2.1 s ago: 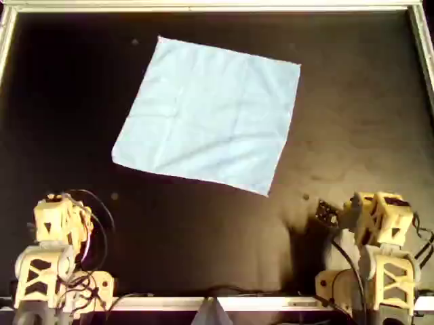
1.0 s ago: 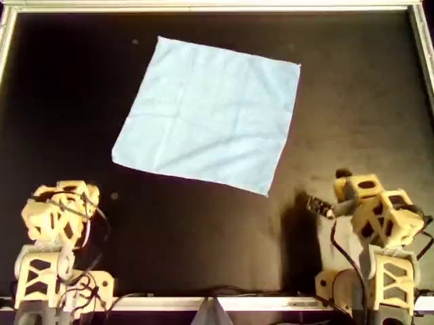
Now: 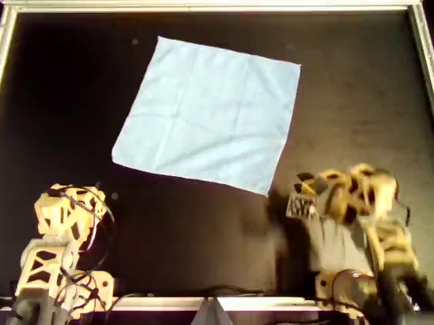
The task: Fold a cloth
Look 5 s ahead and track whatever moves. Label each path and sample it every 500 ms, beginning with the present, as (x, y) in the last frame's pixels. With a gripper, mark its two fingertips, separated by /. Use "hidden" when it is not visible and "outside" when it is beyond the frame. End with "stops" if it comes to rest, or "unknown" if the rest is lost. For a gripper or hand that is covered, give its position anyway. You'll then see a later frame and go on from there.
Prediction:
left gripper: (99, 183)/(56, 187) (102, 190)/(60, 188) (106, 186)/(69, 182) (109, 181)/(73, 177) (111, 176)/(77, 173) (113, 168)/(85, 167) (115, 160)/(92, 160) (115, 160)/(92, 160) (115, 160)/(92, 160) (116, 157)/(98, 159) (117, 155)/(105, 158)
right gripper: (297, 178)/(301, 175) (277, 178)/(281, 174) (268, 187)/(271, 182) (267, 194)/(278, 184) (267, 191)/(285, 178) (266, 185)/(286, 171) (265, 178)/(288, 165) (271, 189)/(293, 171) (259, 188)/(281, 169) (256, 183)/(274, 170) (255, 179)/(267, 172)

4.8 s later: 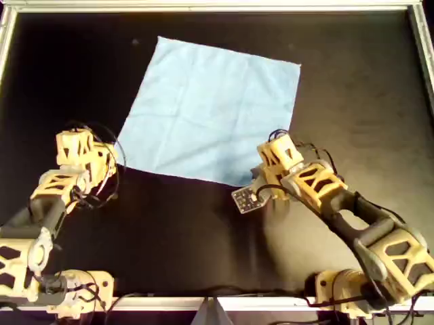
light blue cloth: (210, 114) (210, 114) (210, 116) (205, 121) (203, 121) (206, 114) (208, 107) (210, 100) (210, 94) stops
left gripper: (117, 155)/(102, 158) (117, 156)/(109, 158) (119, 159)/(115, 160) (118, 169)/(114, 170) (119, 168)/(115, 169) (129, 145)/(125, 146) (139, 122)/(135, 122) (135, 102)/(131, 102) (135, 89)/(131, 90) (137, 82)/(133, 83) (137, 78)/(119, 80)
right gripper: (254, 179)/(270, 171) (255, 178)/(264, 173) (256, 177)/(260, 175) (261, 175)/(265, 172) (268, 162)/(272, 159) (270, 136)/(274, 134) (273, 111)/(277, 109) (270, 90)/(274, 89) (267, 77)/(272, 75) (269, 72)/(273, 71) (270, 69)/(283, 67)

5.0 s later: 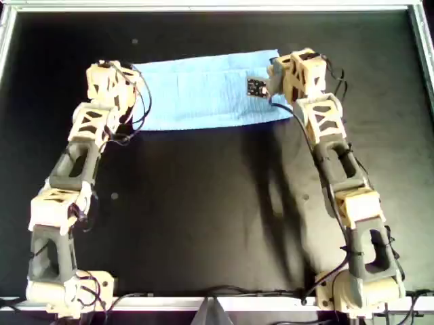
left gripper: (137, 78)/(119, 80) (129, 73)/(98, 73) (72, 151)/(47, 148) (66, 168)/(23, 172) (104, 152)/(43, 162) (117, 159)/(68, 159) (127, 138)/(88, 135) (137, 121)/(102, 122) (146, 114)/(114, 121) (146, 110)/(125, 118) (142, 113)/(138, 115)
right gripper: (270, 69)/(283, 67) (279, 47)/(302, 42) outside (344, 125)/(353, 124) (330, 147)/(339, 145) (306, 153)/(320, 147) (292, 132)/(311, 127) (285, 119)/(304, 114) (283, 118)/(302, 113) (279, 113)/(290, 110) (279, 110)/(283, 108)

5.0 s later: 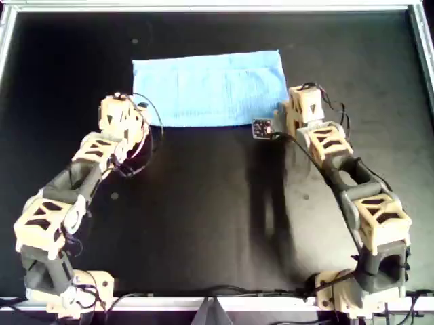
light blue cloth: (211, 90) (211, 90) (211, 91) (215, 105) (217, 123) (217, 141) (212, 147) (209, 148) (203, 158) (201, 162) (201, 162)
left gripper: (142, 113)/(138, 115) (142, 114)/(138, 116) (142, 116)/(138, 117) (143, 127)/(139, 128) (142, 146)/(138, 147) (138, 167)/(134, 168) (135, 174)/(131, 175) (133, 175)/(128, 176) (127, 180)/(88, 179) (125, 181)/(72, 181) (124, 174)/(67, 176)
right gripper: (279, 110)/(283, 108) (277, 111)/(281, 109) (277, 111)/(281, 109) (287, 123)/(291, 120) (295, 140)/(299, 138) (298, 159)/(302, 157) (292, 167)/(296, 164) (289, 169)/(293, 166) (300, 174)/(307, 171) (301, 175)/(310, 173) (312, 160)/(320, 157)

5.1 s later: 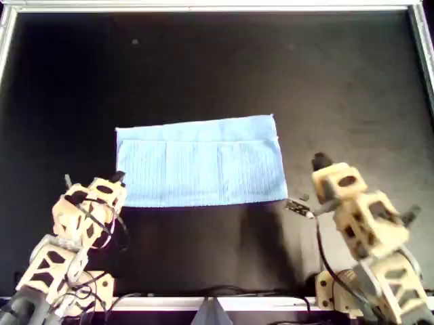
left gripper: (123, 172)/(66, 175) (105, 164)/(47, 176) (87, 157)/(28, 177) (83, 155)/(24, 177) stops
right gripper: (315, 156)/(322, 153) (304, 171)/(311, 168) (292, 187)/(299, 183) (282, 192)/(295, 184) (273, 183)/(286, 175) (273, 180)/(279, 176) (277, 181)/(282, 177) (293, 171)/(298, 167) (286, 192)/(294, 185) (280, 198)/(291, 180) (276, 188)/(287, 176)

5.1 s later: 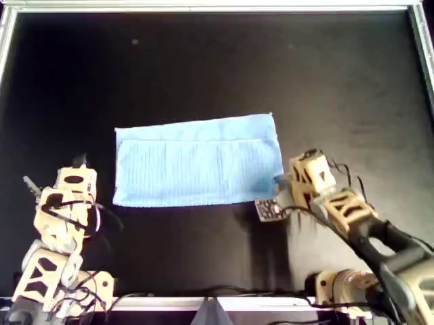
light blue cloth: (201, 162) (201, 162) (199, 162) (183, 159) (168, 159) (157, 162) stops
right gripper: (275, 186)/(286, 175) (273, 181)/(277, 177) (276, 171)/(280, 168) (218, 160)/(222, 157) (164, 165)/(168, 161) (121, 175)/(123, 170) (126, 170)/(129, 160) (163, 144)/(167, 136) (227, 126)/(232, 121) (294, 141)/(300, 137) (349, 153)/(355, 151)

